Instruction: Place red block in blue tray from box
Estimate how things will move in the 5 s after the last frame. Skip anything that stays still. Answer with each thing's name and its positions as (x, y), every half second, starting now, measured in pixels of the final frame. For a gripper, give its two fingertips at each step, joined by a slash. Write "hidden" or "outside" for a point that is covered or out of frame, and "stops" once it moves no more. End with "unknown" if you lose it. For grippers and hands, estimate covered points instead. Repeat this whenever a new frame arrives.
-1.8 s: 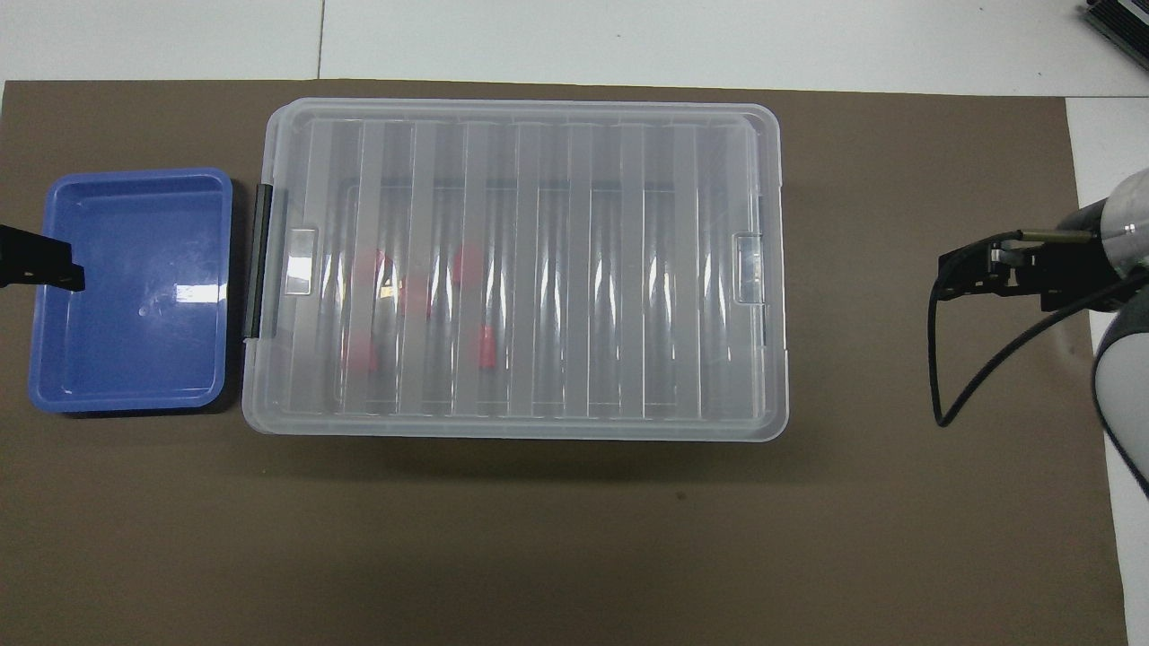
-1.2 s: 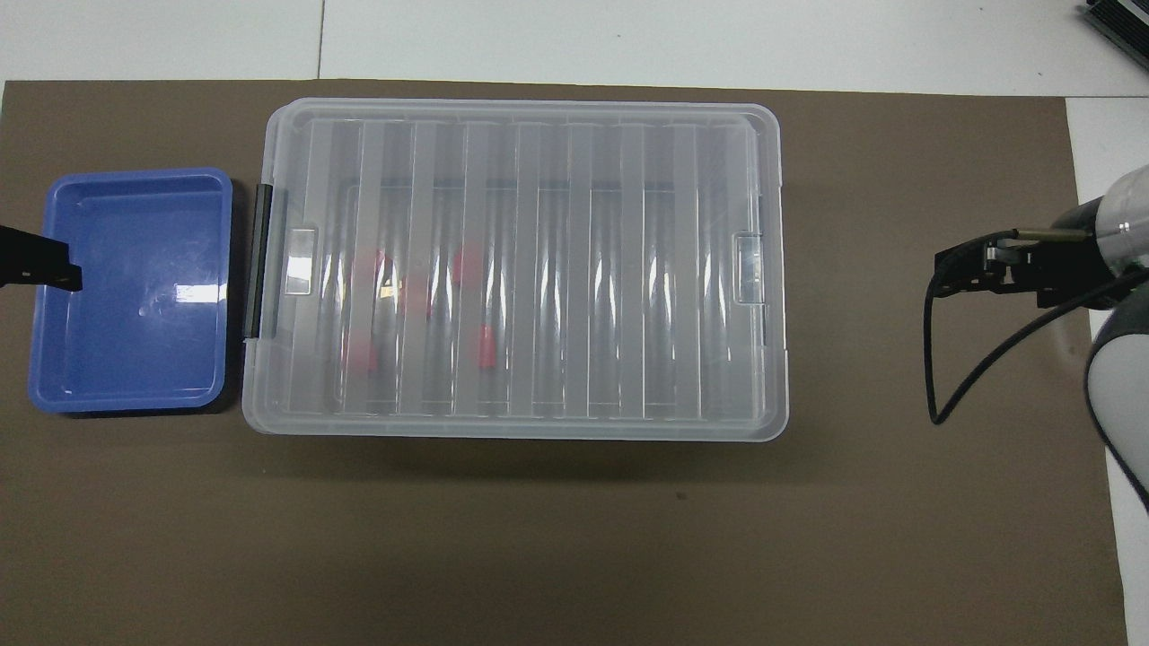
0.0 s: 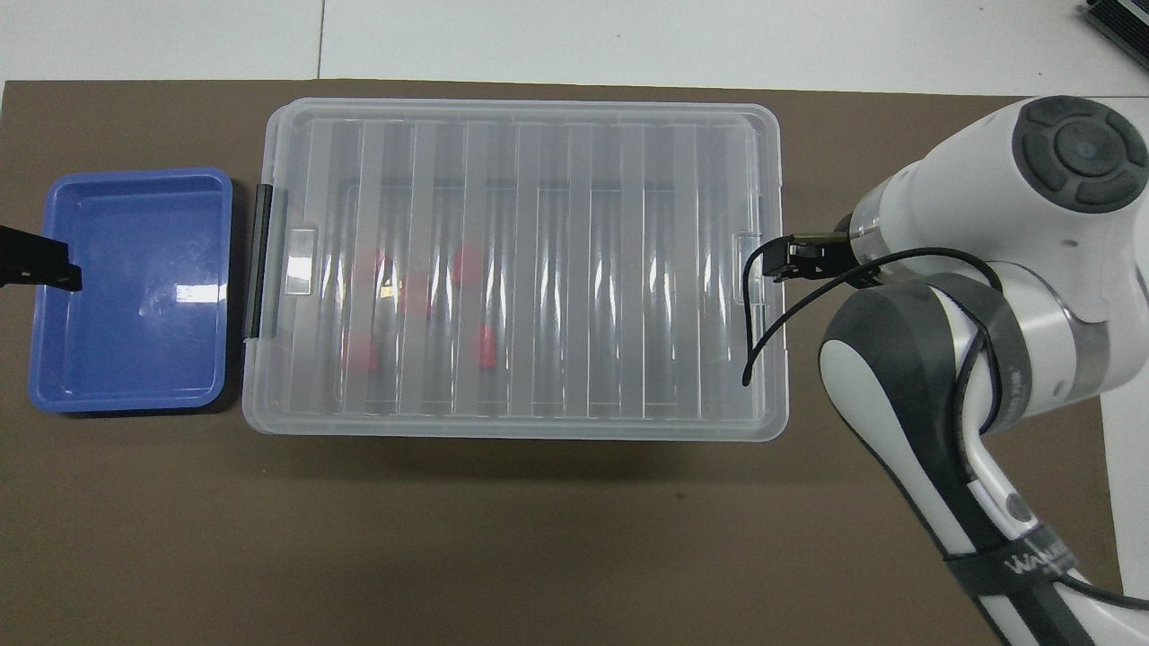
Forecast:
clear plastic box lid: (519, 267) (519, 267) (519, 267) (562, 267) (620, 268) (672, 270) (707, 271) (716, 271) stops
robot's left gripper: (67, 277)/outside (67, 277)/outside (67, 277)/outside (67, 277)/outside (67, 277)/outside (85, 239)/outside (268, 218)/(182, 259) (388, 247)/(316, 276) (401, 259)/(333, 283) (440, 276)/(377, 292) (441, 283)/(380, 297)
robot's right gripper: (858, 277)/(782, 272) (844, 287)/(770, 283) (834, 299)/(762, 298) (872, 292)/(801, 295) (933, 289)/(865, 306) (973, 282)/(911, 315) (1008, 281)/(951, 320) (1017, 284)/(957, 322) (1011, 311)/(929, 324) (1034, 285)/(941, 274) (1078, 278)/(979, 264)

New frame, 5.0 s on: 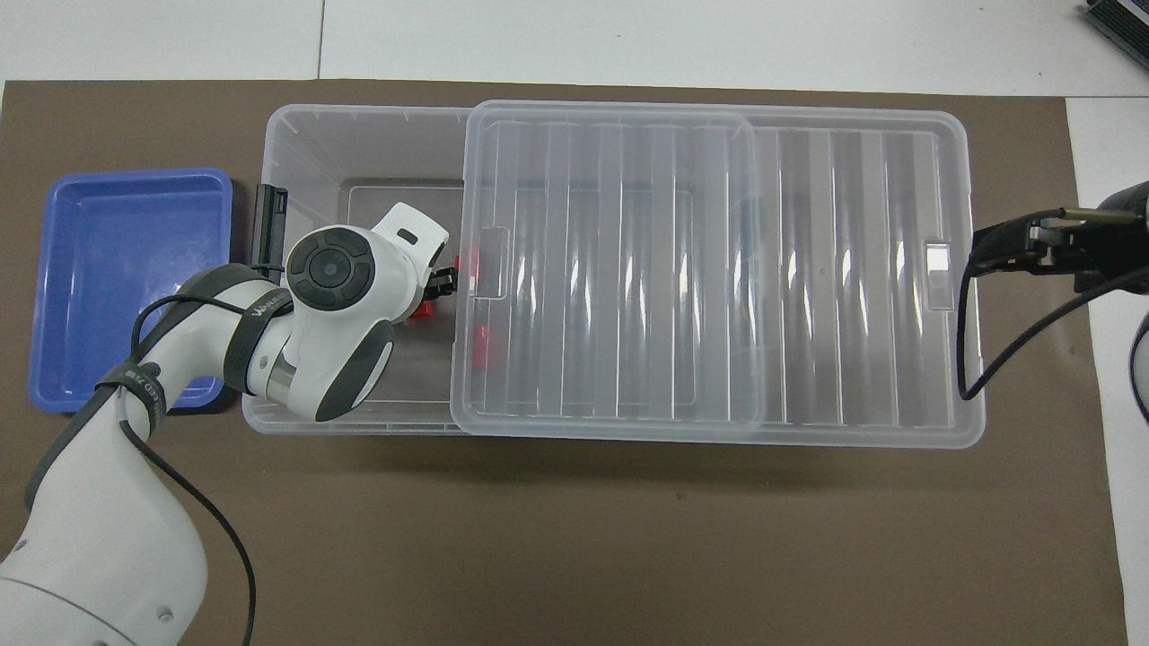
clear plastic box lid: (716, 271) (716, 271) (716, 271) (716, 271) (716, 271) (716, 271) (715, 271) (683, 270) (626, 269) (567, 268) (528, 267)
red block: (417, 298) (417, 298) (415, 298) (279, 290) (143, 282) (38, 282) hidden (2, 282) (36, 285) (90, 295) (119, 300)
robot's left gripper: (442, 284)/(380, 298) (443, 288)/(388, 300) (427, 293)/(405, 298) (385, 259)/(358, 268) (201, 249)/(169, 257) (67, 270)/(32, 274) outside (3, 286)/outside (46, 284)/(16, 286) (105, 296)/(79, 299) (129, 296)/(104, 299)
robot's right gripper: (1077, 280)/(978, 266) (1073, 297)/(974, 283) (1064, 298)/(967, 284) (1065, 298)/(968, 283) (1030, 271)/(990, 263) (1008, 261)/(1007, 260) (977, 250)/(976, 249) (948, 249)/(947, 249) (887, 261)/(886, 261) (829, 274)/(828, 274) (792, 285)/(791, 286)

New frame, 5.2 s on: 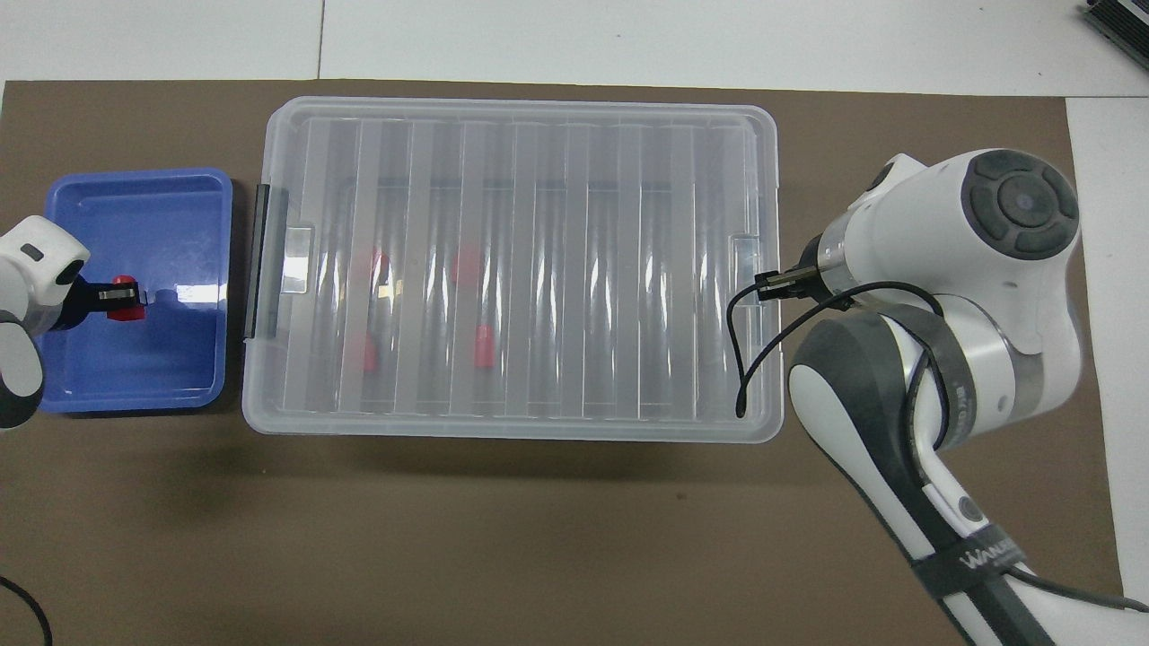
robot's left gripper: (135, 296)/(110, 299) (150, 299)/(126, 302) (161, 300)/(116, 305) (137, 288)/(85, 295) (67, 281)/(1, 287) outside (36, 287)/outside (47, 293)/outside (74, 306)/outside stops
robot's right gripper: (786, 288)/(786, 288) (799, 288)/(799, 288) (890, 293)/(886, 293) (1024, 298)/(954, 281) (1104, 294)/(1003, 272) (1097, 298)/(996, 277) (1090, 315)/(988, 299) stops

